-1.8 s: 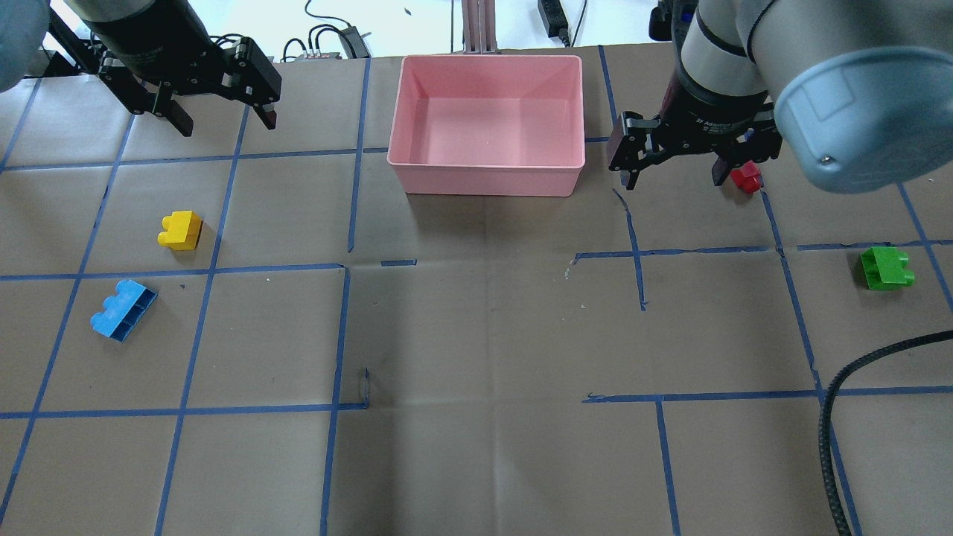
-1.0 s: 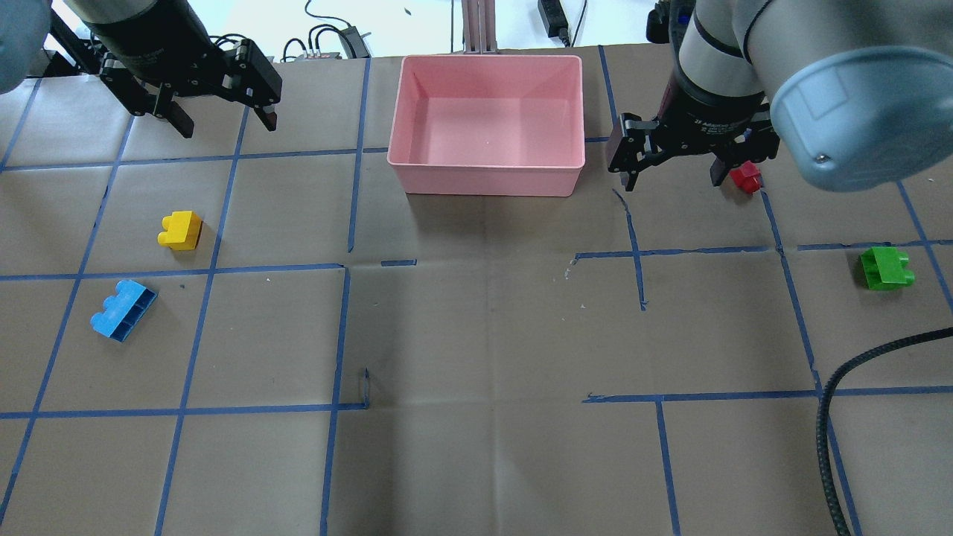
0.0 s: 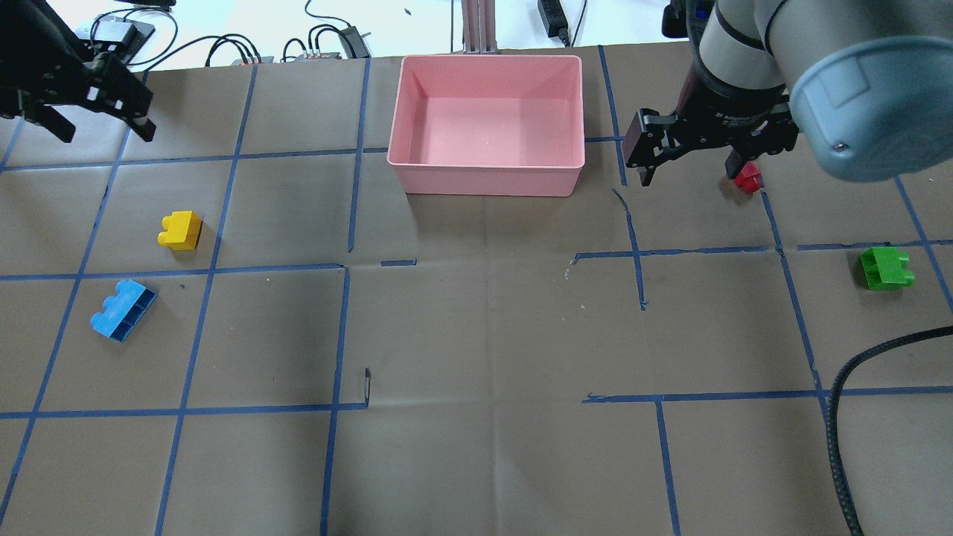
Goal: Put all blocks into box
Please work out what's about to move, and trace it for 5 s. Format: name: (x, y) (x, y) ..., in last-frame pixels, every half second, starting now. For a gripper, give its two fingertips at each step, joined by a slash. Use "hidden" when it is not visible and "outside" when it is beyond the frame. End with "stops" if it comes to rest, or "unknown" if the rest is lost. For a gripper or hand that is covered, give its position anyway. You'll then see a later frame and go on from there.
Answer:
robot's left gripper: (77, 139)/(151, 139) outside outside outside/(21, 303) (31, 299)/(75, 324) (51, 293)/(96, 313) (82, 293)/(124, 309) (102, 291)/(142, 308) (107, 291)/(145, 308) (112, 293)/(146, 310) (115, 294)/(142, 308)
robot's right gripper: (648, 180)/(726, 173) (727, 164)/(803, 151) (836, 157)/(911, 142) (891, 182)/outside (896, 203)/outside (884, 227)/(943, 225) (877, 247)/(934, 247) (870, 257)/(925, 257) (865, 267)/(919, 267) (870, 271)/(925, 271) (869, 275)/(921, 275)

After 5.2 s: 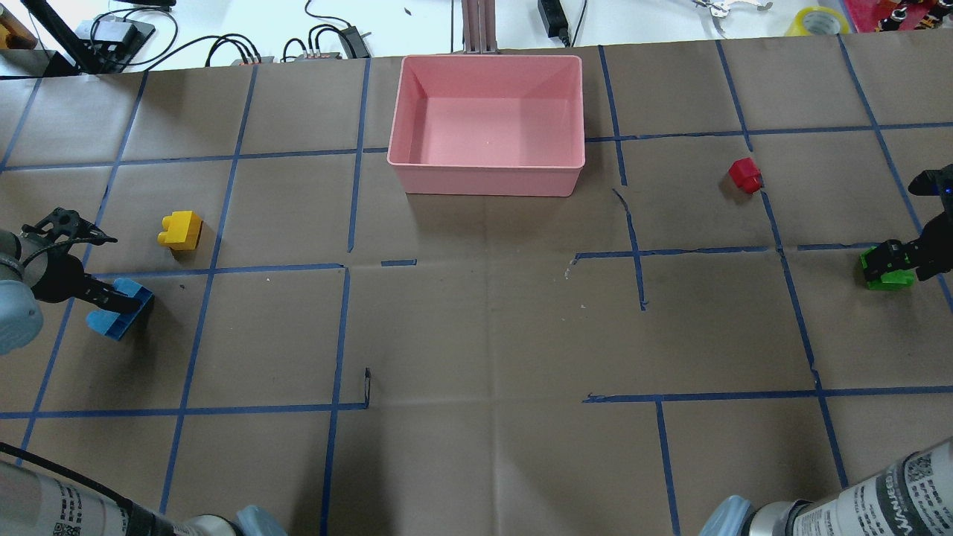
blue block: (121, 308) (88, 249) (115, 178) (227, 121) (351, 81) (425, 82) (449, 109) (457, 134) stops
green block: (886, 268) (886, 268) (888, 269) (893, 269) (906, 258) (929, 213) (915, 144) (830, 97) (686, 77) (576, 91) (517, 131)
robot's left gripper: (114, 293)/(138, 305) (84, 247)/(109, 259) (96, 165)/(127, 169) (211, 117)/(246, 111) (339, 73)/(374, 62) (407, 83)/(439, 72) (425, 98)/(460, 87) (400, 79)/(449, 62) (297, 55)/(352, 42) (193, 76)/(250, 71) (103, 132)/(157, 130)
robot's right gripper: (869, 276)/(919, 276) (871, 274)/(919, 274) (871, 273)/(918, 273) (875, 274)/(912, 274) (885, 264)/(923, 264) (914, 222)/outside (904, 147)/(946, 144) (817, 97)/(857, 95) (664, 77)/(701, 88) (541, 81)/(574, 95) (494, 81)/(540, 102)

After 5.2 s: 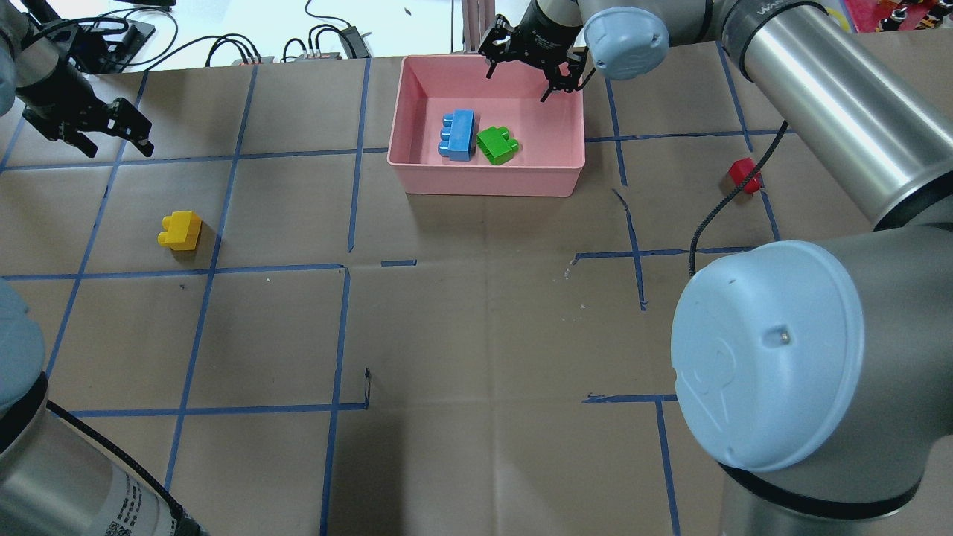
yellow block: (180, 231) (180, 231) (180, 231) (180, 231) (180, 231) (179, 231) (176, 231) (202, 171) (228, 111) (320, 87) (409, 96)
red block: (746, 176) (746, 176) (746, 176) (746, 176) (746, 176) (746, 176) (746, 176) (752, 155) (759, 135) (741, 113) (693, 101)
robot's left gripper: (98, 154)/(150, 153) (127, 204)/(176, 205) (147, 223)/(193, 225) (152, 227)/(197, 230) (157, 230)/(200, 234) (164, 233)/(201, 236) (164, 231)/(193, 233) (135, 187)/(167, 189) (179, 115)/(215, 113) (318, 83)/(353, 74) (401, 97)/(434, 87)
robot's right gripper: (492, 75)/(541, 97) (545, 47)/(599, 64) (678, 66)/(736, 67) (724, 122)/(779, 114) (726, 160)/(776, 150) (724, 177)/(772, 166) (722, 183)/(763, 174) (728, 179)/(745, 175) (740, 145)/(758, 141) (743, 120)/(763, 119) (672, 105)/(695, 109)

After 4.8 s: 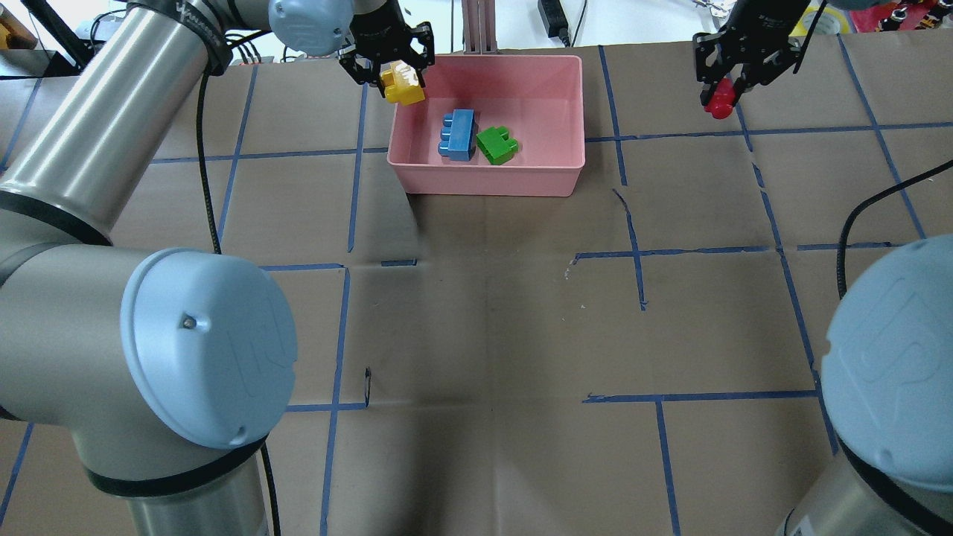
yellow block: (402, 83) (421, 122) (424, 115) stops
red block: (721, 98) (639, 106) (575, 103) (508, 89) (470, 123) (457, 134) stops
robot's left gripper: (384, 92)/(418, 83) (410, 98)/(446, 87) (350, 73)/(402, 58) (266, 76)/(322, 64) (233, 119)/(299, 108) (201, 142)/(276, 132) (204, 149)/(279, 140) stops
robot's right gripper: (702, 105)/(724, 107) (623, 111)/(645, 117) (558, 105)/(578, 116) (496, 88)/(513, 101) (474, 87)/(512, 113) (508, 84)/(559, 106) (562, 101)/(626, 106) (603, 156)/(678, 153) (616, 206)/(694, 203) stops

